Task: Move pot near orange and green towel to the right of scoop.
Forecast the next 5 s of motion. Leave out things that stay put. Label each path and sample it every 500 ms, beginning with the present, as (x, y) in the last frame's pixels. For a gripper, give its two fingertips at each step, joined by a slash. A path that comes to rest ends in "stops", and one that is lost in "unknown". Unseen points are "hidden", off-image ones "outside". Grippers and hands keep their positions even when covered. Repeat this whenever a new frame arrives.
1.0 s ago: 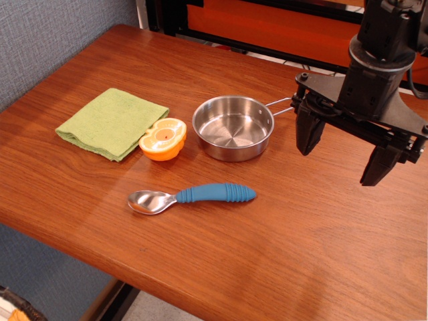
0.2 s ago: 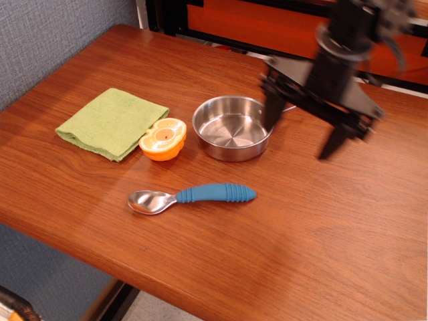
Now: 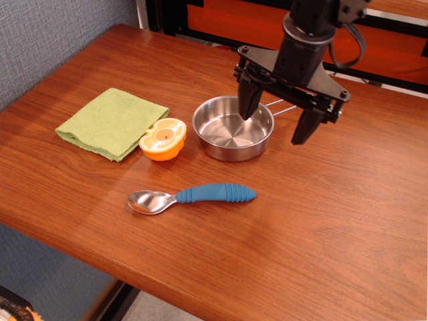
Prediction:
small silver pot: (235, 128) (235, 128) (235, 128) (238, 126) (249, 119) (268, 103) (296, 161) (289, 224) (287, 238) stops
black robot gripper: (245, 118)/(297, 143) (231, 121)/(276, 139) (245, 145)/(286, 164) (256, 146)/(274, 159) (270, 138)/(277, 142) (294, 128)/(301, 132) (329, 193)/(341, 199) (321, 259)/(334, 267) (314, 276)/(329, 286) (318, 203)/(368, 231) (270, 105)/(324, 126)

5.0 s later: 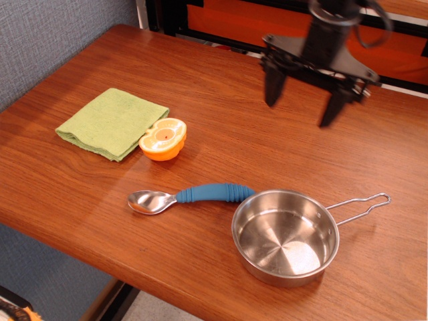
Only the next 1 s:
black robot gripper: (270, 105)/(324, 126) (214, 80)/(258, 93) (197, 77)/(235, 90)

